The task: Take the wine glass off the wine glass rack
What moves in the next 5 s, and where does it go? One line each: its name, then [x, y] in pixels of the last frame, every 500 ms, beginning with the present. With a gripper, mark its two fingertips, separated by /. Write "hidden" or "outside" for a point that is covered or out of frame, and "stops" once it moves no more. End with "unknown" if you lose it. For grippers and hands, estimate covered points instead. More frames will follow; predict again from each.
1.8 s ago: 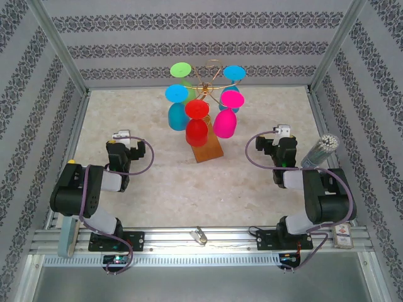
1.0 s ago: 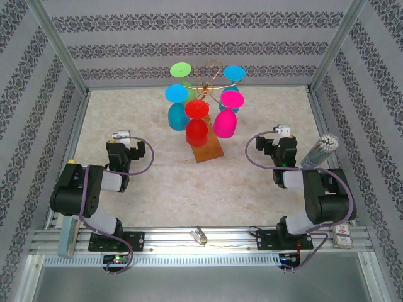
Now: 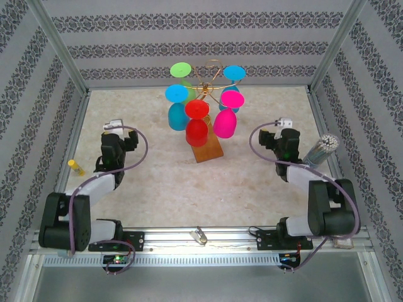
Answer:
robot's left gripper: [113, 131]/[131, 130] [116, 116]/[130, 113] [129, 121]/[143, 120] [134, 123]/[148, 123] stops
robot's right gripper: [265, 130]/[282, 132] [269, 109]/[277, 113] [264, 99]/[269, 104] [244, 102]/[247, 106] [241, 99]/[243, 103] [240, 99]/[241, 101] stops

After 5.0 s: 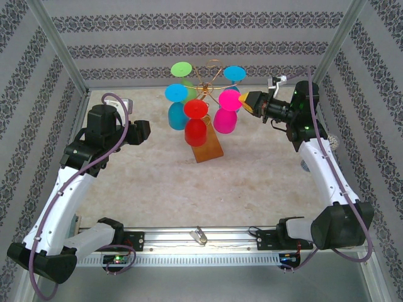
pink wine glass: [227, 112] [227, 113] [223, 113] [220, 110] [222, 107] [226, 103] [236, 103] [243, 116] [246, 134] [240, 157] [219, 174]
robot's left gripper: [133, 124]/[147, 125] [133, 124]/[147, 125] [135, 125]/[149, 126] [143, 132]/[155, 134] [145, 135]/[157, 138] [144, 136]/[157, 140] [145, 136]/[157, 140] [145, 140]/[157, 144] [143, 146]/[155, 149] [145, 154]/[157, 157] [148, 174]/[159, 176]
robot's right gripper: [239, 99]/[239, 99] [239, 100]/[239, 100] [234, 101]/[234, 101] [231, 97]/[231, 97] [232, 93]/[232, 93] [238, 88]/[238, 88] [245, 86]/[245, 87] [257, 99]/[257, 99] [257, 120]/[257, 120] [246, 150]/[246, 150] [218, 177]/[218, 177]

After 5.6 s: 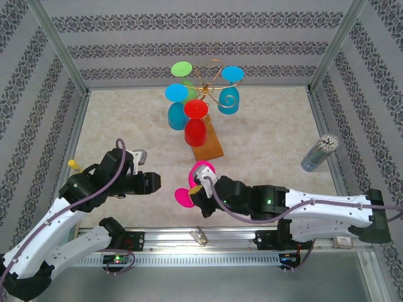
pink wine glass: [197, 181] [191, 179] [192, 176] [195, 172] [195, 170] [196, 170] [202, 172] [201, 173] stops
robot's left gripper: [149, 182]/[161, 182] [151, 187]/[163, 186] [159, 195]/[170, 192] [167, 195]/[177, 190] [172, 193]/[179, 189] [174, 192]/[178, 189] [177, 189]/[178, 189] [176, 188]/[176, 188] [175, 185]/[176, 185] [178, 185]/[178, 185] [180, 182]/[180, 182]
robot's right gripper: [190, 193]/[190, 193] [180, 202]/[180, 202] [180, 199]/[180, 199] [180, 197]/[181, 197] [179, 196]/[179, 196] [178, 196]/[178, 195] [177, 197]/[177, 197] [175, 200]/[176, 197] [176, 189]/[179, 185] [194, 170]/[200, 165] [199, 166]/[209, 160]

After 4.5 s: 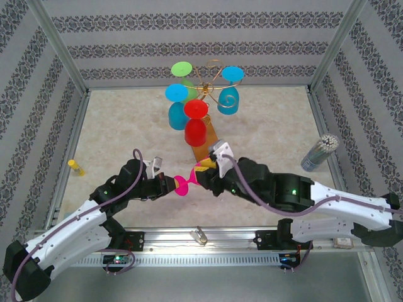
pink wine glass: [199, 174] [198, 172] [199, 170] [199, 169] [200, 167] [215, 162] [230, 160] [234, 163] stops
robot's left gripper: [178, 185]/[179, 185] [180, 182]/[180, 182] [181, 181]/[182, 181] [181, 180]/[181, 180] [179, 179]/[180, 178] [170, 173]/[174, 172] [166, 170]/[171, 170] [165, 168]/[170, 167] stops
robot's right gripper: [195, 170]/[200, 165] [199, 166]/[209, 160] [196, 167]/[204, 162] [197, 167]/[198, 167] [198, 166]/[199, 166] [213, 162]/[213, 162] [227, 159]/[227, 159] [229, 158]/[229, 158] [227, 158]/[227, 158] [223, 158]/[229, 157] [225, 154]/[233, 153]

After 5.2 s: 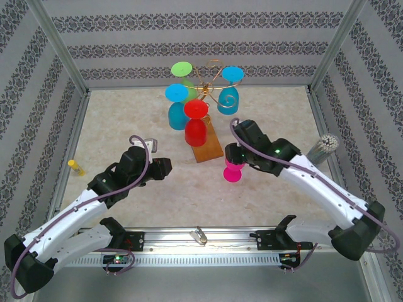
robot's left gripper: [165, 163]/[171, 162] [164, 146]/[170, 146] [154, 130]/[160, 128] [152, 124]/[159, 122] [150, 123]/[157, 120] [150, 123]/[157, 121] [149, 124]/[155, 122] stops
robot's right gripper: [230, 151]/[238, 150] [250, 131]/[259, 134] [251, 91]/[258, 96] [244, 69]/[249, 75] [241, 66]/[244, 71] [239, 66]/[243, 71] [238, 67]/[240, 71] [237, 71]/[239, 74] [238, 70]/[239, 72] [239, 70]/[239, 70] [242, 70]/[242, 70]

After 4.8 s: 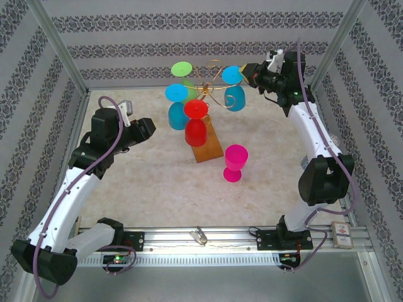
blue wine glass: [234, 89] [234, 89] [237, 91] [237, 92] [231, 91] [226, 87] [225, 82] [233, 80] [251, 84] [259, 96] [258, 114]
robot's left gripper: [147, 126]/[154, 124] [147, 126]/[154, 124] [148, 127]/[154, 124] [148, 126]/[155, 124] [149, 125]/[155, 123] [149, 126]/[155, 123] [149, 126]/[155, 123] [148, 126]/[155, 123] [148, 128]/[155, 125] [146, 135]/[153, 132] [142, 147]/[150, 145]
robot's right gripper: [240, 70]/[240, 70] [242, 69]/[242, 69] [248, 71]/[248, 71] [247, 72]/[247, 73] [240, 72]/[240, 72] [234, 68]/[234, 68] [233, 63]/[233, 63] [242, 60]/[242, 60] [261, 64]/[261, 64] [270, 78]/[270, 78] [265, 104]/[265, 104]

